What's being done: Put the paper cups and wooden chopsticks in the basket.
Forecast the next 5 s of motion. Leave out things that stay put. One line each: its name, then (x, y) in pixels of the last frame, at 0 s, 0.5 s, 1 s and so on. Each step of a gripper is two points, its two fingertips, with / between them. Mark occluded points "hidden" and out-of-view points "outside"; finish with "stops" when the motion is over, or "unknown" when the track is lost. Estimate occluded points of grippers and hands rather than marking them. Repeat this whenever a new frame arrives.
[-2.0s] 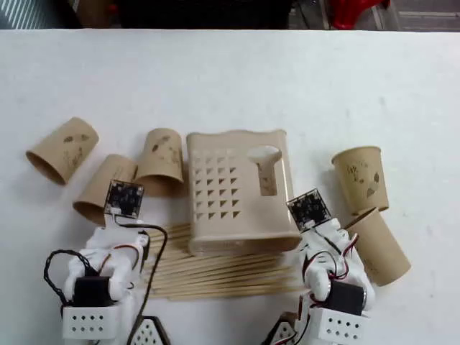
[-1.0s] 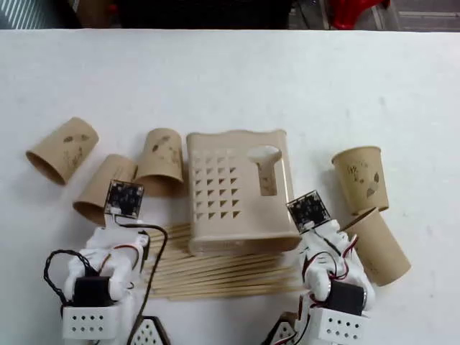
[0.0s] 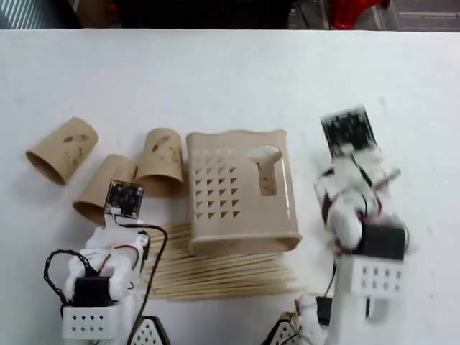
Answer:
beige plastic basket: (241, 193) (242, 193) (241, 193) (240, 187) (250, 150) (234, 115) (230, 111) (233, 132) (240, 140) (252, 153) (225, 154)
brown paper cup: (160, 163) (160, 163) (158, 164) (148, 165) (143, 166) stops
brown paper cup: (105, 190) (105, 190) (103, 189) (93, 188) (88, 186) stops
right gripper: (338, 178)/(354, 175) (297, 168)/(318, 161) (265, 160)/(288, 150) (271, 152)/(289, 145) (289, 116)/(308, 110) (271, 91)/(292, 80) (266, 97)/(288, 84) (274, 115)/(293, 113) (277, 139)/(297, 131) (282, 150)/(302, 142) (266, 151)/(286, 134)

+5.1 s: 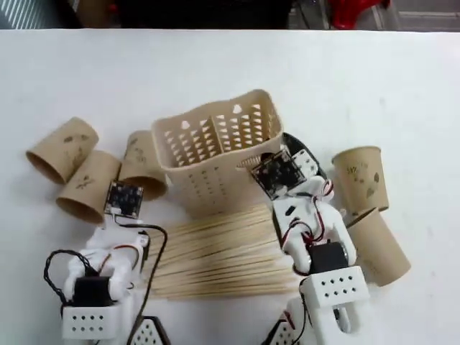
beige plastic basket: (219, 154) (226, 160) (231, 161) (231, 161) (234, 161) stops
left gripper: (124, 223)/(132, 224) (124, 223)/(132, 224) (124, 223)/(132, 224) (124, 223)/(132, 224) (124, 223)/(132, 224) (124, 223)/(132, 224) (124, 223)/(132, 224) (124, 223)/(132, 224) (133, 224)/(142, 226) (133, 224)/(142, 227) (139, 191)/(157, 196)
right gripper: (263, 151)/(282, 132) (272, 149)/(290, 142) (273, 155)/(298, 147) (273, 155)/(305, 146) (277, 155)/(317, 146) (281, 155)/(322, 146) (279, 153)/(321, 143) stops

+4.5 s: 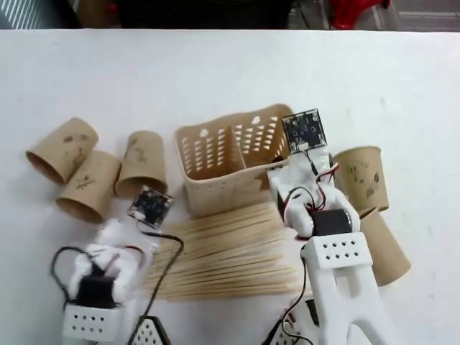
beige plastic basket: (236, 160) (236, 160) (235, 160) (235, 161) (236, 165) (233, 167) (228, 161) (229, 159) (238, 161) (251, 166) (250, 167)
left gripper: (133, 224)/(142, 227) (139, 191)/(157, 196) (145, 158)/(173, 164) (152, 131)/(185, 138) (160, 127)/(183, 133) (162, 128)/(183, 134) (164, 126)/(182, 130) (166, 117)/(175, 119) (155, 119)/(162, 121) (138, 117)/(156, 120) (141, 109)/(180, 112)
right gripper: (278, 156)/(322, 144) (278, 156)/(321, 145) (277, 156)/(321, 145) (276, 157)/(320, 145) (274, 166)/(319, 148) (272, 176)/(319, 148) (265, 161)/(311, 130) (265, 157)/(312, 126) (274, 165)/(324, 137) (277, 175)/(328, 145) (273, 172)/(322, 139)

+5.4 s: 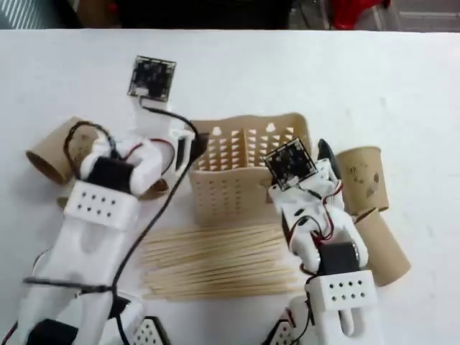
beige plastic basket: (247, 167) (247, 147) (234, 141) (232, 138) stops
left gripper: (171, 135)/(208, 137) (188, 132)/(202, 134) (174, 132)/(186, 135) (170, 128)/(183, 132) (164, 112)/(180, 115) (109, 119)/(131, 119) (58, 143)/(82, 139) (61, 172)/(86, 168) (65, 177)/(88, 172) (75, 176)/(98, 172) (86, 174)/(109, 172)
right gripper: (273, 172)/(321, 139) (273, 173)/(321, 141) (287, 174)/(336, 145) (335, 177)/(383, 157) (352, 193)/(396, 178) (363, 201)/(405, 195) (357, 208)/(398, 215) (356, 223)/(395, 232) (365, 234)/(402, 247) (370, 236)/(404, 242) (374, 237)/(407, 237)

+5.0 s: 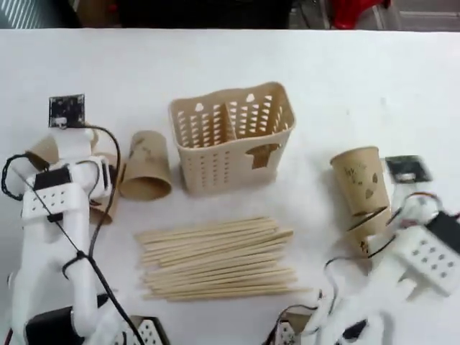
brown paper cup: (381, 244) (382, 243) (382, 243) (382, 243) (389, 242) (393, 241) (395, 241) (402, 242) (404, 249) (399, 250) (393, 253)
right gripper: (374, 237)/(407, 237) (352, 254)/(385, 237) (367, 226)/(400, 219) (369, 211)/(399, 218) (376, 208)/(399, 223) (381, 209)/(401, 227) (386, 209)/(403, 227) (398, 214)/(411, 228) (412, 220)/(424, 236) (393, 224)/(409, 239) (379, 231)/(396, 246)

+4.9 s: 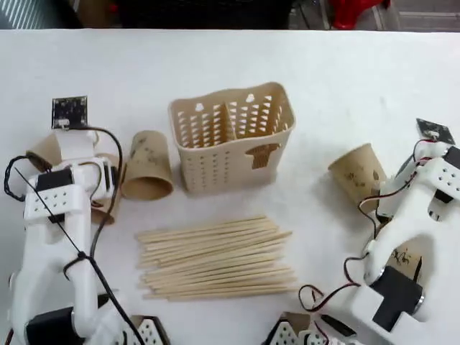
beige plastic basket: (232, 138) (232, 138) (232, 138) (232, 138) (232, 138) (232, 138) (232, 138) (232, 138) (232, 138) (229, 138) (223, 138)
brown paper cup: (395, 250) (382, 267) (367, 274) (365, 274) (365, 274) (364, 274) (368, 271) (378, 261) (393, 194) (303, 95) (260, 55)
right gripper: (379, 226)/(396, 241) (379, 248)/(395, 263) (378, 248)/(395, 262) (342, 223)/(374, 231) (349, 229)/(380, 235) (356, 236)/(387, 239) (370, 242)/(393, 251) (392, 239)/(407, 250) (411, 176)/(423, 178) (311, 83)/(325, 74) (285, 50)/(298, 40)

